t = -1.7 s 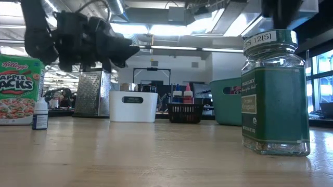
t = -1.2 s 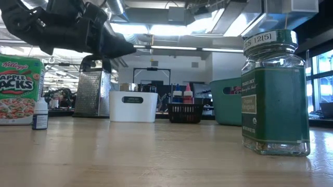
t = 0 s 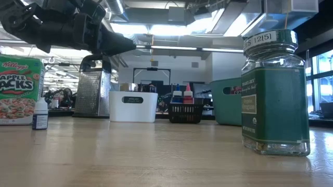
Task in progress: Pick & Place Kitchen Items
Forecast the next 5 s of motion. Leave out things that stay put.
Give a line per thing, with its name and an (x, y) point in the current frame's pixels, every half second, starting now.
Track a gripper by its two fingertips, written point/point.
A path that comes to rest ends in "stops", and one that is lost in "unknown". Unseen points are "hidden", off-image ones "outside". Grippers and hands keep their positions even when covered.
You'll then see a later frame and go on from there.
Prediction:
robot's left gripper: (136, 46)/(133, 43) (136, 50)/(135, 47) (135, 51)/(135, 49) (136, 50)/(135, 50) (136, 46)/(136, 46) stops

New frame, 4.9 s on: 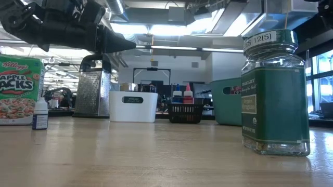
red Froot Loops cereal box: hidden hidden (253, 47) (250, 62) (246, 81) (242, 97) (239, 99) stops
robot's left gripper: (136, 46)/(136, 45) (136, 46)/(136, 45) (136, 47)/(136, 45) (136, 50)/(136, 47) (135, 53)/(135, 51) (135, 53)/(135, 51) (135, 53)/(135, 51) (135, 53)/(135, 51) (135, 53)/(135, 50) (132, 5)/(131, 2) outside
robot's right gripper: outside (315, 15)/(318, 22) (256, 34)/(260, 36) (237, 52)/(241, 54) (242, 75)/(246, 76) (241, 88)/(245, 89) (236, 90)/(243, 91) (231, 80)/(240, 83) (230, 42)/(240, 47) (249, 2)/(249, 16) outside/(266, 6)

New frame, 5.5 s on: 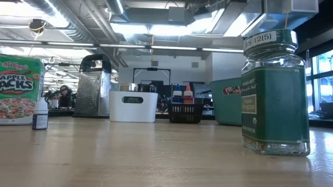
robot's left gripper: outside outside outside outside (251, 35)/(292, 16) (264, 51)/(310, 34) (266, 49)/(314, 31) (262, 44)/(310, 30) (266, 33)/(314, 18) (259, 58)/(300, 47) (263, 60)/(297, 50)

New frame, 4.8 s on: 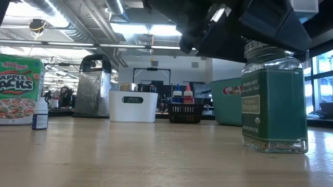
green-labelled oregano jar: (274, 94) (269, 94) (187, 66) (106, 41) (112, 59) (118, 76) (122, 90) (124, 100) (126, 101) stops
robot's left gripper: (261, 60)/(302, 48) (265, 59)/(292, 51) (173, 4)/(183, 4) (103, 32)/(113, 35) (106, 57)/(115, 60) (120, 64)/(129, 66) (131, 73)/(140, 75) (131, 78)/(142, 81) (140, 44)/(149, 39) outside (75, 35)/(46, 1)

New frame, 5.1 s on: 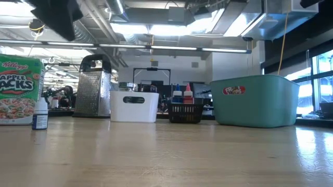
robot's left gripper: (73, 40)/(47, 12) (70, 46)/(44, 22) (53, 65)/(31, 52) (53, 70)/(32, 61) (61, 74)/(39, 70) (50, 98)/(25, 100) (56, 105)/(34, 108) (56, 107)/(32, 109) (55, 117)/(28, 122) (53, 124)/(23, 132) (54, 125)/(35, 130)

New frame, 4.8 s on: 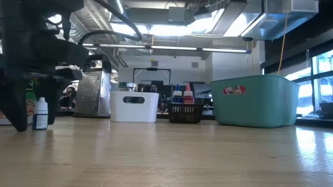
small blue dropper bottle with white cap: (41, 114) (50, 111) (95, 83) (142, 81) (188, 79) (188, 90) (190, 98) (190, 108) (190, 111) stops
robot's left gripper: (51, 125)/(26, 131) (53, 126)/(44, 128) (99, 96)/(94, 96) (163, 68)/(162, 68) (189, 88)/(188, 88) (189, 99)/(189, 99) (192, 107)/(191, 107) (193, 106)/(192, 106) (194, 106)/(193, 106) (194, 106)/(194, 106) (198, 101)/(198, 102)
robot's right gripper: outside outside/(322, 6) outside outside outside outside outside outside stops

